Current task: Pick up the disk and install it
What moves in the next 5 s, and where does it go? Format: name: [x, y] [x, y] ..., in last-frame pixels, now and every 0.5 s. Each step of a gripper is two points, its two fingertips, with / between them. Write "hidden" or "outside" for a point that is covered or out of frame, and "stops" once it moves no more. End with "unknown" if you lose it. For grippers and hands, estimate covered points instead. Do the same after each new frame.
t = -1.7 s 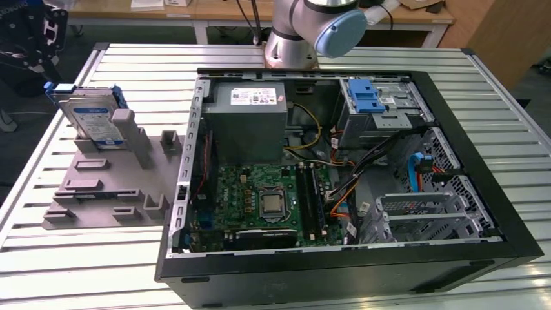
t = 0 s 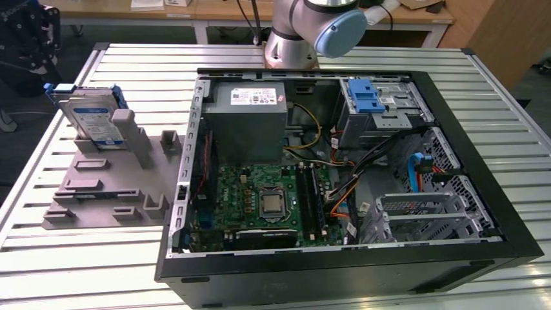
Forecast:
black two-finger gripper: [54, 83]/[58, 78] [53, 83]/[57, 78] [52, 83]/[56, 78] [50, 84]/[58, 74] [47, 88]/[61, 69] [44, 91]/[64, 64] [42, 93]/[66, 59] [43, 94]/[67, 62] stops

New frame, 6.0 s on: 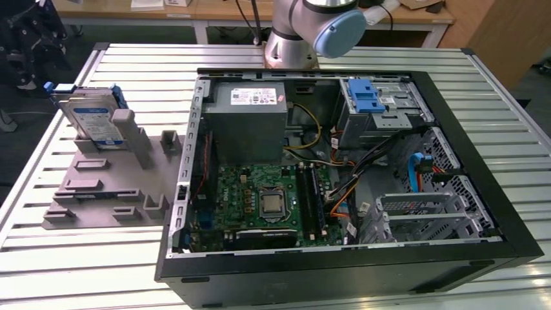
black two-finger gripper: [46, 96]/[68, 65] [48, 98]/[69, 69] [49, 99]/[71, 71] [50, 100]/[72, 73] [51, 101]/[72, 74] [52, 101]/[73, 75] stops

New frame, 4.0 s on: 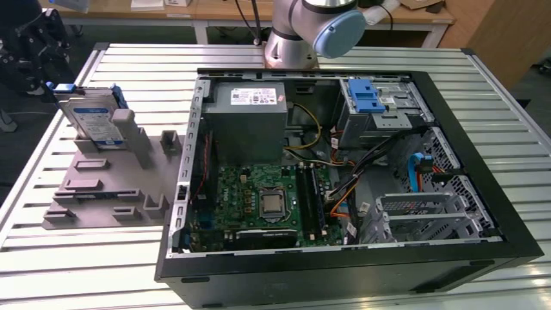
black two-finger gripper: [53, 102]/[73, 77] [54, 102]/[74, 78] [55, 103]/[75, 79] [56, 104]/[76, 79] [57, 104]/[77, 80] [57, 104]/[77, 80] [59, 105]/[77, 82] stops

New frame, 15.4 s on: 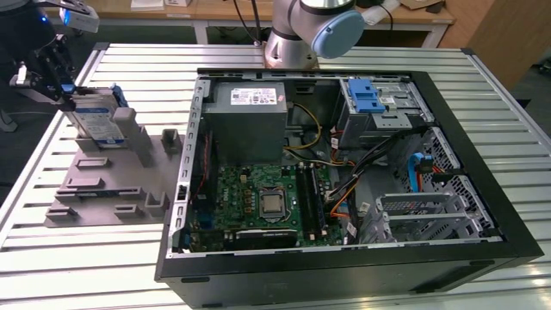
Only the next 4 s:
hard disk in blue caddy: [94, 115] [94, 115] [94, 114] [93, 113] [91, 110] [89, 107] [87, 104] stops
black two-finger gripper: [71, 109]/[76, 95] [71, 109]/[76, 95] [70, 109]/[76, 94] [69, 108]/[75, 93] [66, 104]/[73, 89] [64, 100]/[70, 86] [62, 97]/[68, 82] stops

